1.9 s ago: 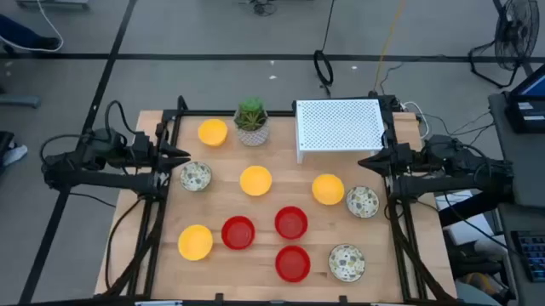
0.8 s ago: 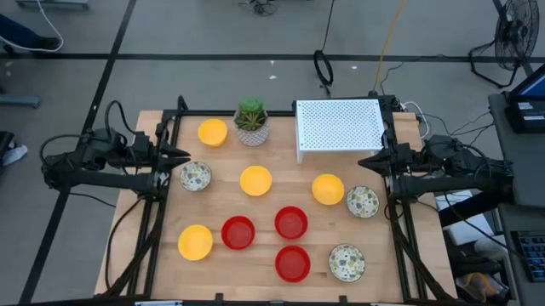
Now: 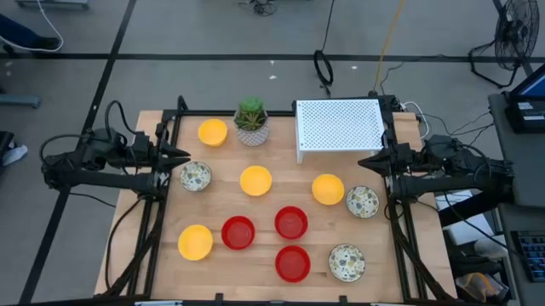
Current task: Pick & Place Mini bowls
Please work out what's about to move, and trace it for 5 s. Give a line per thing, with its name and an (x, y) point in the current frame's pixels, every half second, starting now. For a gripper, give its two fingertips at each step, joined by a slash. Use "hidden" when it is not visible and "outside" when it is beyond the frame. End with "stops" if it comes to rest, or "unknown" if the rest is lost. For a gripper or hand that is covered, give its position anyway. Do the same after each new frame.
robot's left gripper: (194, 155)/(193, 159) (194, 155)/(193, 159) (194, 155)/(193, 159) (193, 154)/(193, 158) (186, 145)/(185, 149) (185, 145)/(184, 149) (195, 148)/(195, 152) (227, 167)/(228, 170) (237, 167)/(238, 170) (241, 170)/(242, 173) (241, 170)/(241, 173)
robot's right gripper: (357, 163)/(357, 163) (357, 163)/(357, 163) (357, 163)/(357, 163) (357, 163)/(357, 163) (357, 163)/(357, 163) (358, 162)/(358, 162) (356, 160)/(356, 160) (346, 162)/(346, 162) (329, 175)/(329, 174) (333, 198)/(335, 192) (343, 218)/(348, 214)

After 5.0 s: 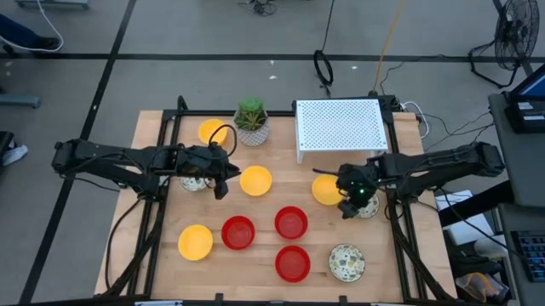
floral patterned mini bowl: (363, 201) (363, 201) (364, 201) (366, 199) (363, 195) (358, 193) (352, 191) (348, 189) (342, 182) (323, 167) (335, 142)
yellow mini bowl: (328, 189) (328, 189) (328, 189) (328, 189) (328, 189) (325, 189) (320, 191) (317, 191) (316, 192) stops
robot's right gripper: (343, 218)/(348, 214) (347, 207)/(352, 202) (347, 209)/(352, 204) (349, 212)/(354, 206) (353, 201)/(356, 198) (347, 201)/(348, 199) (339, 203)/(340, 199) (340, 205)/(341, 202) (337, 199)/(337, 199) (316, 176)/(316, 176) (325, 144)/(325, 144)

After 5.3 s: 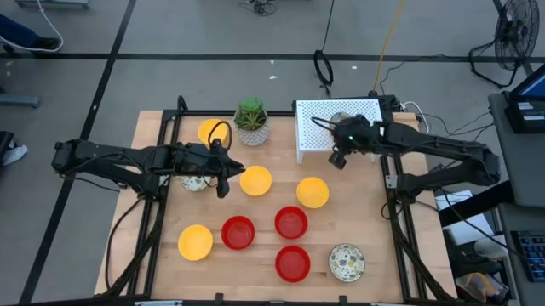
floral patterned mini bowl: (342, 127) (361, 120) (368, 116) hidden hidden hidden (371, 105) stops
robot's right gripper: (334, 140)/(334, 140) (350, 133)/(350, 133) (358, 125)/(358, 125) (359, 119)/(359, 118) (357, 120)/(360, 117) (360, 111)/(366, 105) (331, 171)/(332, 166) (314, 208)/(310, 200) (307, 187)/(306, 179) (313, 190)/(313, 183) (316, 212)/(315, 205)

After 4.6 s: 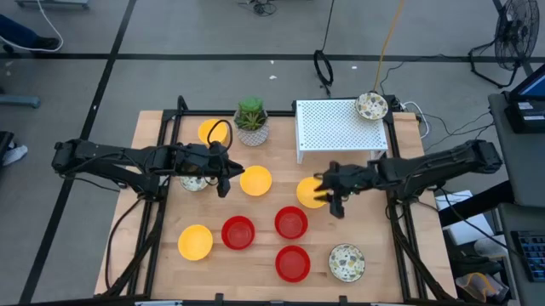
yellow mini bowl: (313, 193) (313, 193) (312, 189) (311, 184) (312, 177) (322, 147) (341, 130) (343, 128) stops
robot's left gripper: (244, 168)/(245, 171) (244, 168)/(245, 171) (244, 168)/(245, 171) (244, 168)/(245, 171) (245, 168)/(245, 170) (245, 168)/(246, 170) (245, 168)/(245, 171) (245, 168)/(245, 171) (245, 168)/(245, 171) (246, 166)/(247, 169) (250, 175)/(250, 182)
robot's right gripper: (314, 199)/(314, 193) (316, 212)/(315, 205) (314, 209)/(313, 203) (312, 203)/(312, 199) (308, 197)/(308, 197) (318, 160)/(318, 160) (335, 140)/(335, 140) (335, 142)/(335, 142) (336, 143)/(337, 141) (334, 138)/(338, 130) (327, 139)/(331, 131)

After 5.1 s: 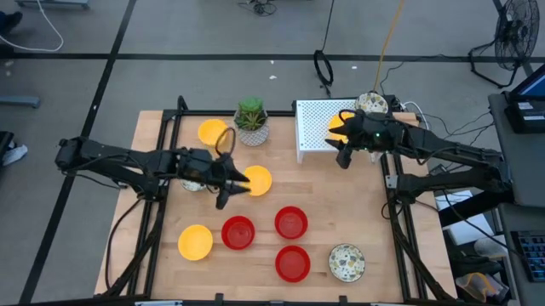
red mini bowl: (238, 232) (238, 232) (238, 232) (238, 231) (250, 220) (263, 201) (273, 177) (266, 212) (261, 224) (260, 227) (265, 229)
robot's left gripper: (251, 183)/(251, 192) (245, 232)/(242, 244) (237, 249)/(234, 259) (238, 243)/(235, 251) (243, 248)/(243, 249) (266, 202)/(266, 203) (269, 193)/(269, 193) (254, 224)/(254, 225) (248, 234)/(247, 235) (246, 236)/(246, 236) (254, 229)/(252, 231)
robot's right gripper: (325, 140)/(329, 132) (321, 151)/(323, 142) (320, 153)/(322, 144) (320, 153)/(322, 144) (320, 153)/(322, 144) (320, 153)/(322, 144) (312, 183)/(309, 172) (289, 210)/(284, 201) (281, 227)/(275, 218) (276, 237)/(270, 229) (278, 239)/(277, 239)

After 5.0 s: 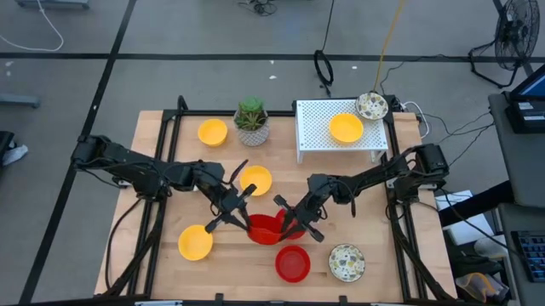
red mini bowl: (265, 229) (265, 220) (284, 170) (307, 126) (318, 100) (315, 104) hidden (314, 109) stops
robot's left gripper: (254, 229)/(252, 231) (265, 214)/(257, 225) (273, 180)/(272, 198) (268, 156)/(273, 173) (268, 158)/(273, 174) (267, 161)/(272, 177) (267, 161)/(272, 177) (266, 162)/(271, 178) (263, 171)/(267, 186) (236, 228)/(239, 239) (205, 249)/(214, 258)
robot's right gripper: (278, 239)/(277, 239) (275, 232)/(275, 232) (285, 186)/(285, 186) (302, 135)/(302, 134) (307, 116)/(307, 116) (305, 118)/(305, 118) (305, 121)/(305, 121) (304, 122)/(307, 117) (301, 124)/(304, 116) (289, 163)/(289, 155) (289, 166)/(288, 158)

